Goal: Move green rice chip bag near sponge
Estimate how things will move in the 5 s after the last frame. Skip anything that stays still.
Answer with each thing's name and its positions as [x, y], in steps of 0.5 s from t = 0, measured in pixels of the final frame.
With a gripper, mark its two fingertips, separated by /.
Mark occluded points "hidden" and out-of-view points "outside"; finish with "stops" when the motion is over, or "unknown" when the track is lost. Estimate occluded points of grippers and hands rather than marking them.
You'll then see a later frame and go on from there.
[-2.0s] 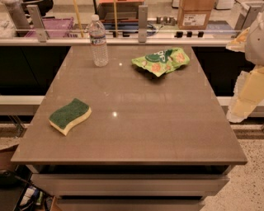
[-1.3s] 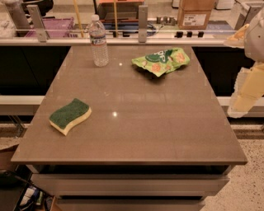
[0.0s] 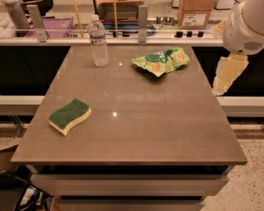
robot gripper with tan fingers: [211, 32]/[217, 93] [212, 30]/[217, 92] [208, 26]/[214, 87] [201, 20]/[210, 79] [189, 19]/[202, 75] [179, 25]/[196, 74] [171, 31]/[192, 74] [166, 37]/[186, 76] [160, 41]/[179, 77] [154, 45]/[172, 76] [152, 52]/[164, 73]

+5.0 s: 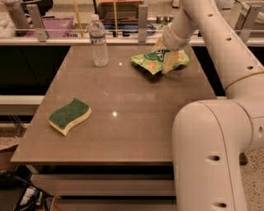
green rice chip bag: [160, 61] [160, 61] [160, 62] [160, 62] [159, 57] [158, 51] [158, 46] [151, 48] [144, 63] [136, 80] [130, 96]
robot gripper with tan fingers: [152, 52]/[164, 73] [152, 53]/[162, 71] [151, 55]/[161, 69] [151, 55]/[160, 69] [151, 50]/[161, 63] [151, 43]/[161, 56] [151, 35]/[161, 51] [144, 37]/[155, 53] [136, 52]/[150, 68] [129, 71]/[144, 85] [122, 87]/[138, 101]

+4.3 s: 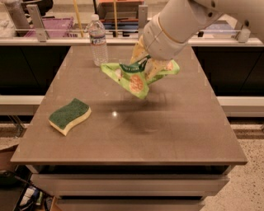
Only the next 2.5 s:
green rice chip bag: [139, 75] [132, 91] [126, 107] [121, 117] [120, 117] [118, 116]
robot gripper with tan fingers: [131, 65]/[146, 80] [125, 82]/[140, 95] [118, 98]/[133, 111] [113, 109]/[129, 121] [110, 106]/[130, 121] [107, 104]/[130, 121]

